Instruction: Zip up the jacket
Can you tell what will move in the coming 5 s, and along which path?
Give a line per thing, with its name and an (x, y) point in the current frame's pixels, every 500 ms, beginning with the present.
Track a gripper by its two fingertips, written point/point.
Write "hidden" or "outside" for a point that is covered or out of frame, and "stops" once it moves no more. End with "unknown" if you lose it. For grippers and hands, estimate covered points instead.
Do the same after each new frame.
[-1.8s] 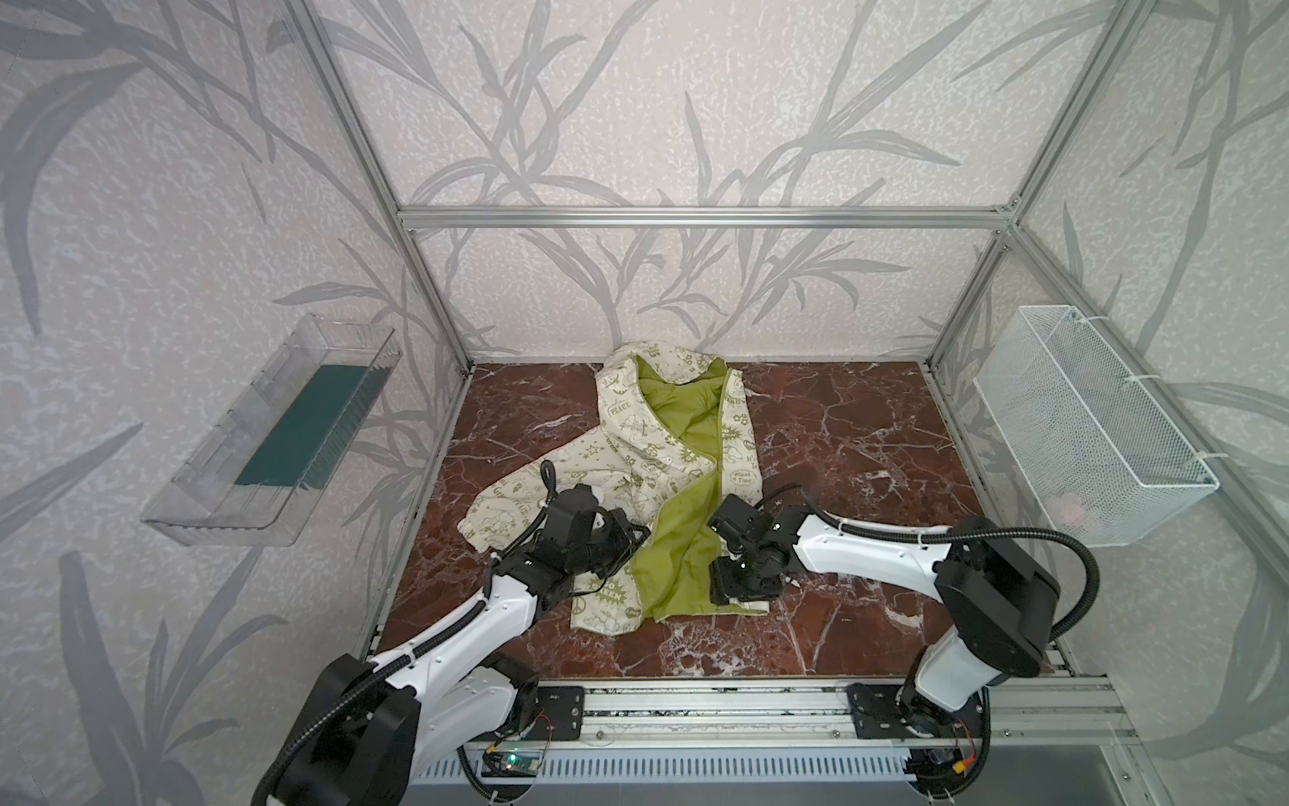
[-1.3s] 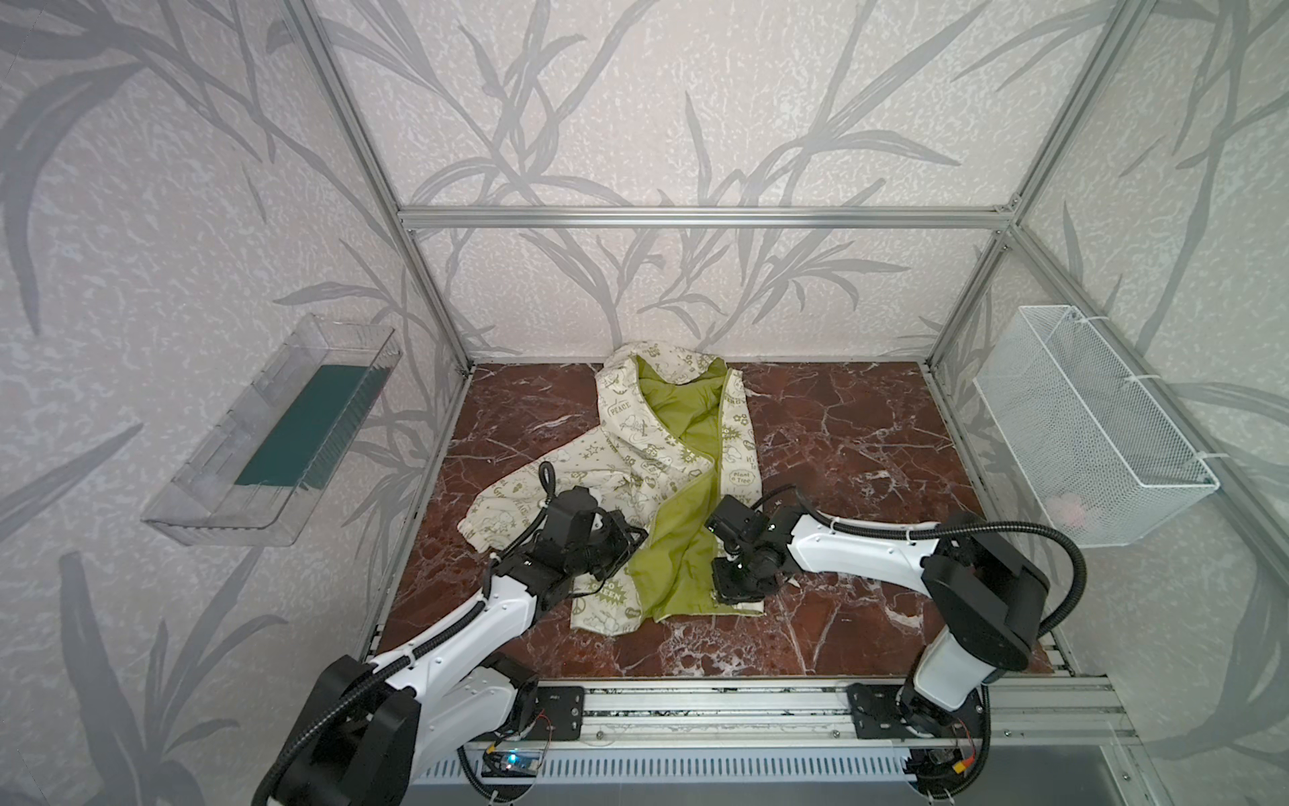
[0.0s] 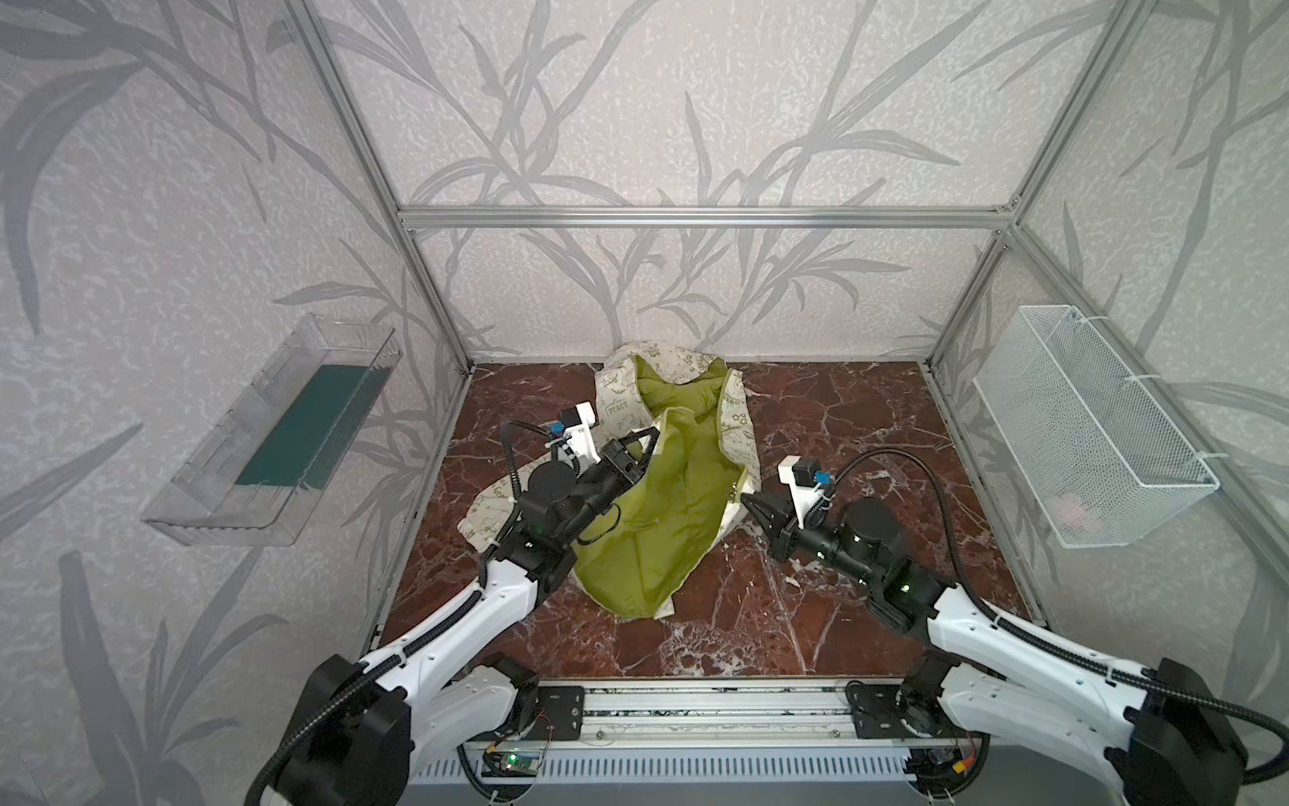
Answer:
cream printed jacket with green lining: (637, 482) (656, 486) (674, 495) (685, 509) stops
robot's left gripper: (657, 432)/(658, 432) (692, 407)/(693, 407) (697, 363)/(698, 364) (707, 347)/(707, 347) stops
robot's right gripper: (741, 498)/(742, 497) (742, 454)/(743, 453) (736, 426)/(737, 424) (736, 399)/(737, 397) (734, 388)/(735, 386) stops

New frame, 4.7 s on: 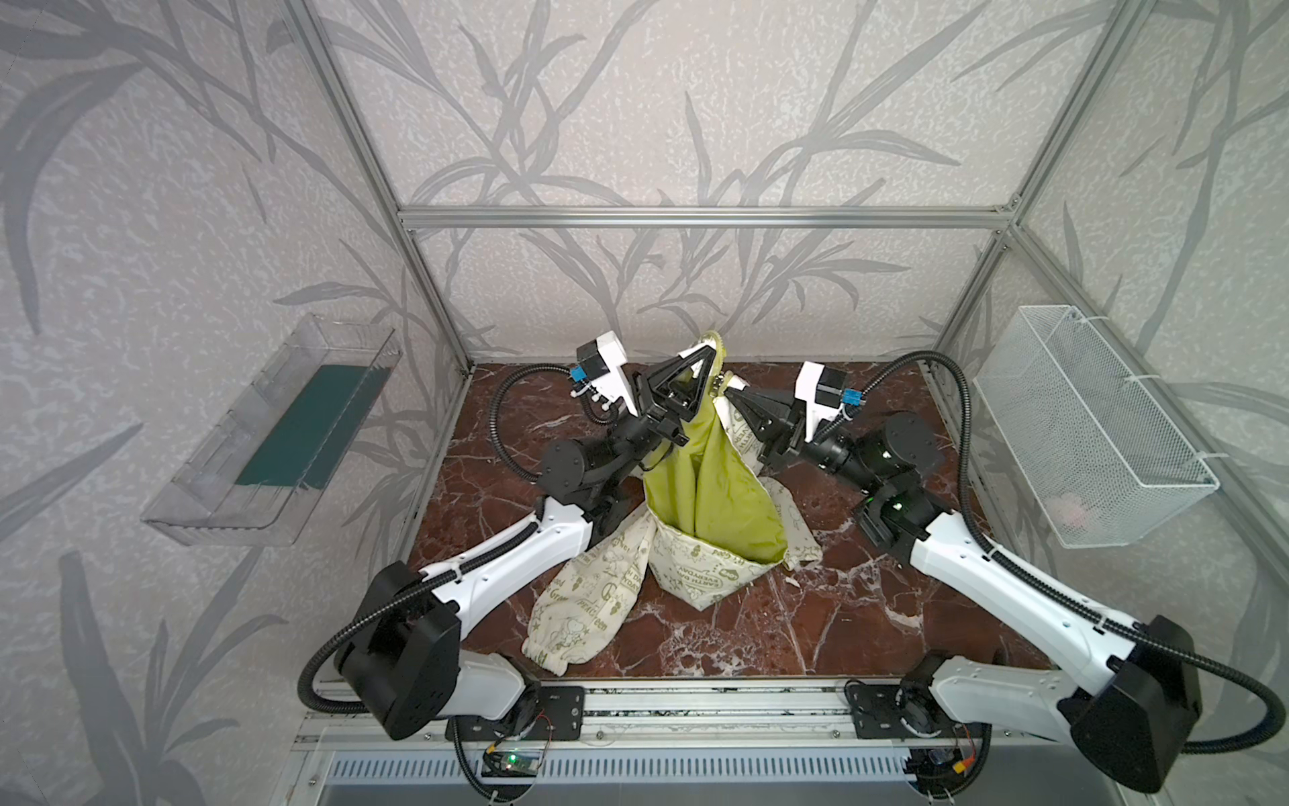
cream printed jacket with green lining: (687, 506) (687, 506) (687, 506) (687, 507) (687, 510) (687, 512) (687, 516) (689, 520) (693, 509) (723, 420) (719, 461)
robot's left gripper: (712, 349)/(712, 349) (712, 349)/(712, 349) (713, 349)/(713, 350) (712, 349)/(712, 350) (712, 353)/(713, 354) (712, 363)/(712, 364) (710, 371)/(711, 371) (710, 379)/(711, 380) (718, 344)/(719, 345) (739, 236)/(740, 237) (754, 401)/(755, 402)
robot's right gripper: (728, 389)/(729, 387) (728, 388)/(729, 387) (730, 386)/(731, 385) (730, 386)/(731, 384) (733, 382)/(734, 380) (736, 379)/(736, 378) (737, 394)/(737, 393) (739, 396)/(740, 395) (743, 354)/(744, 354) (766, 244)/(767, 243) (774, 419)/(775, 419)

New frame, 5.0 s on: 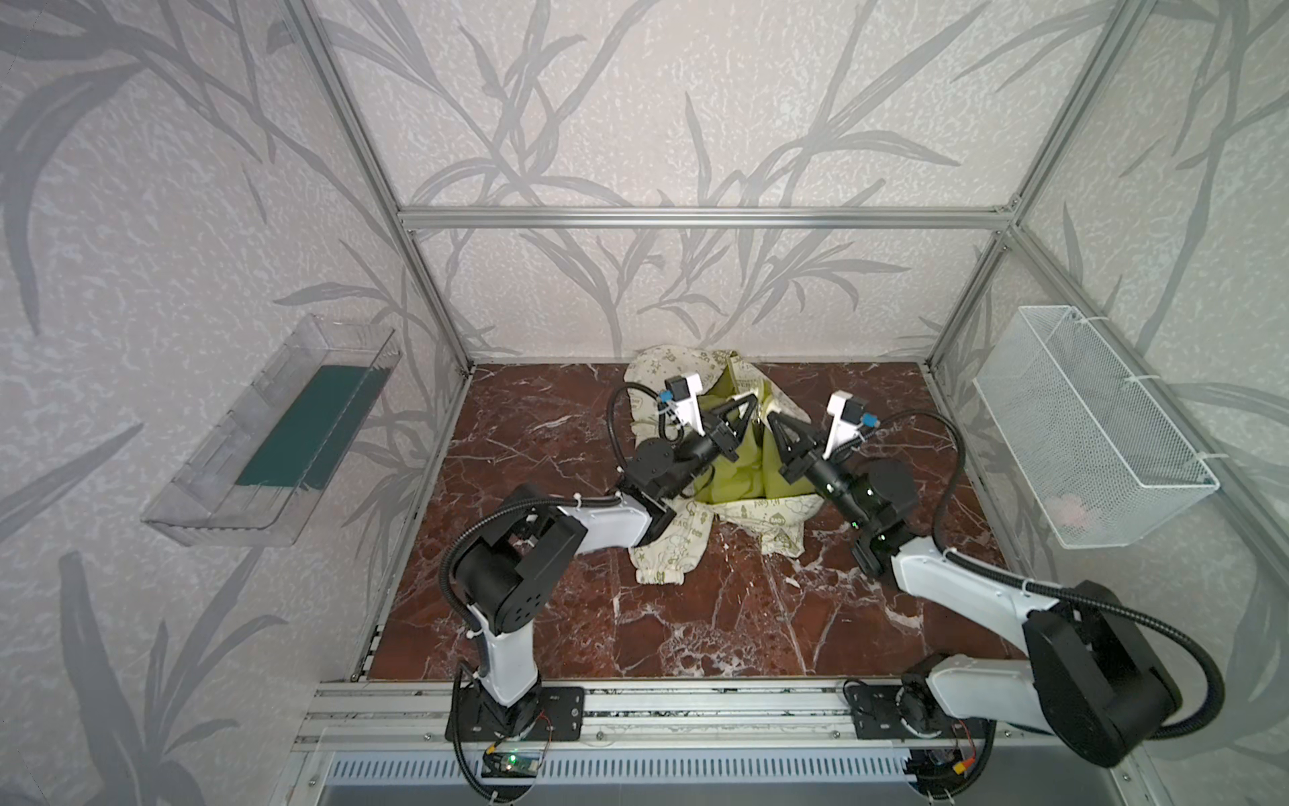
robot's left gripper: (752, 393)/(752, 393) (779, 443)/(780, 443) stops
robot's right gripper: (771, 411)/(772, 411) (799, 458)/(799, 458) (805, 456)/(806, 455) (811, 451)/(817, 451) (814, 461)/(836, 450) (785, 478)/(798, 446) (780, 476)/(787, 440) (778, 473)/(784, 437) (778, 468)/(784, 438) stops

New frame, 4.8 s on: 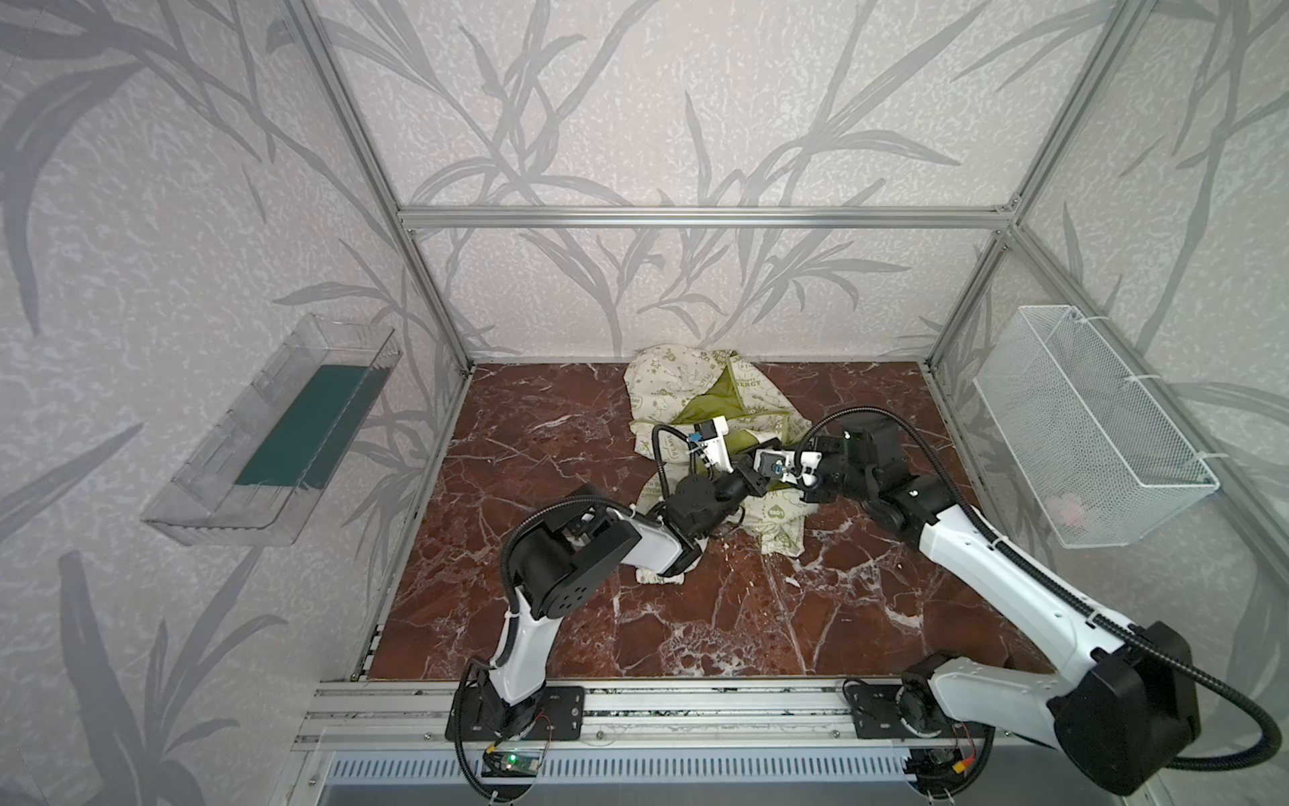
cream printed jacket with green lining: (719, 455) (719, 455) (719, 455) (719, 457) (718, 458) (715, 462) (709, 467) (684, 439) (672, 462) (671, 484) (669, 482)
robot's left gripper: (778, 441)/(779, 441) (778, 441)/(779, 441) (777, 442)/(778, 442) (768, 439)/(768, 439) (752, 433)/(753, 433) (725, 444)/(726, 444) (658, 472)/(659, 471) (602, 349)/(603, 349) (585, 350)/(586, 350) (568, 446)/(569, 446) (545, 465)/(546, 465)
robot's right gripper: (778, 464)/(781, 448) (778, 455)/(779, 450) (781, 447)/(782, 446) (772, 438)/(773, 437) (761, 428)/(761, 426) (744, 440)/(744, 439) (755, 433)/(756, 432) (757, 331)/(758, 330) (730, 345)/(731, 344) (622, 422)/(623, 422) (676, 359)/(677, 359)

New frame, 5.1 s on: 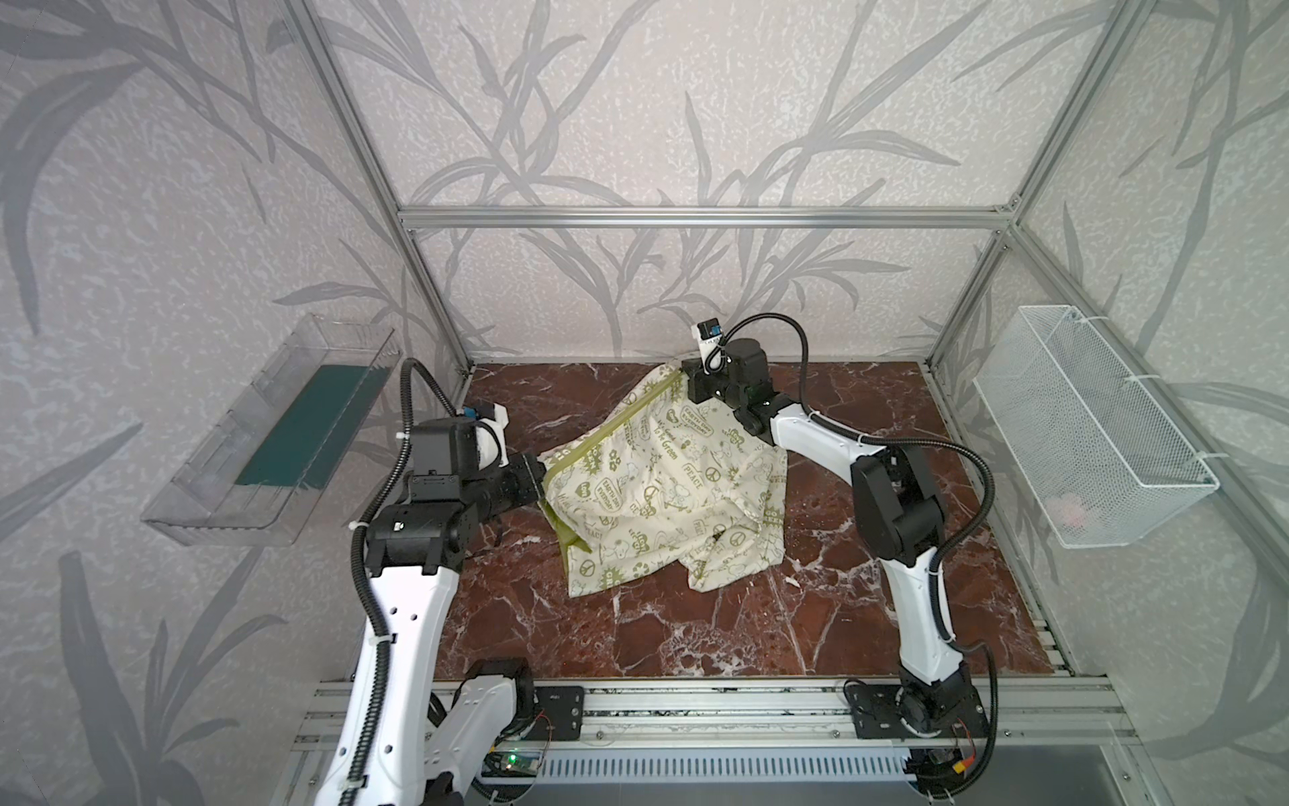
cream printed jacket with green lining: (669, 482) (679, 472) (699, 431) (739, 461) (736, 484) (737, 494) (736, 501) stops
robot's left gripper: (542, 467)/(543, 467) (550, 464)/(551, 463) (569, 365)/(569, 365) (561, 388)/(562, 388) (569, 455)/(570, 455) (577, 474)/(578, 473) (562, 509)/(581, 502) (511, 438)/(561, 434) (513, 446)/(562, 444) (501, 454)/(551, 448) (498, 477)/(547, 467)
robot's right gripper: (684, 361)/(685, 360) (741, 338)/(742, 338) (839, 314)/(840, 314) (877, 388)/(879, 388) (879, 465)/(880, 465) (880, 492)/(882, 493) (886, 515)/(918, 535) (891, 489)/(946, 512) (857, 473)/(911, 477) (836, 474)/(886, 472) (831, 472)/(881, 470)

